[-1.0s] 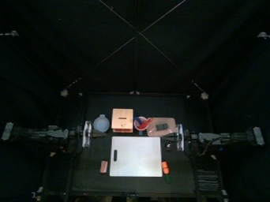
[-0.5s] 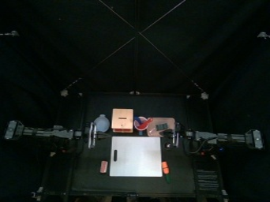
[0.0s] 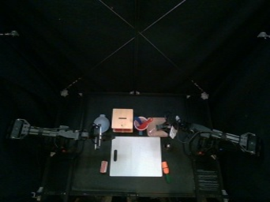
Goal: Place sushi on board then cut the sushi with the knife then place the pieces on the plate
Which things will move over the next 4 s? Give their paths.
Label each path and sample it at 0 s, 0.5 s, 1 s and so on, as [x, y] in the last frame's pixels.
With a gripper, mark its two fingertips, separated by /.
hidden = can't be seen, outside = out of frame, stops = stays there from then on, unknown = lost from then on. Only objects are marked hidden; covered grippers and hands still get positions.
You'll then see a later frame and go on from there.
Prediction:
dark green sushi roll: [162, 127] [162, 127] [162, 127] [162, 127] [162, 127] [161, 126] [160, 126] [153, 137] [148, 146]
robot's right gripper: [160, 129]/[162, 123] [160, 130]/[162, 121] [161, 130]/[161, 122] [161, 130]/[161, 122] [160, 130]/[160, 122] [159, 129]/[159, 122] [158, 130]/[160, 123] [153, 142]/[156, 136] [144, 150]/[149, 146]

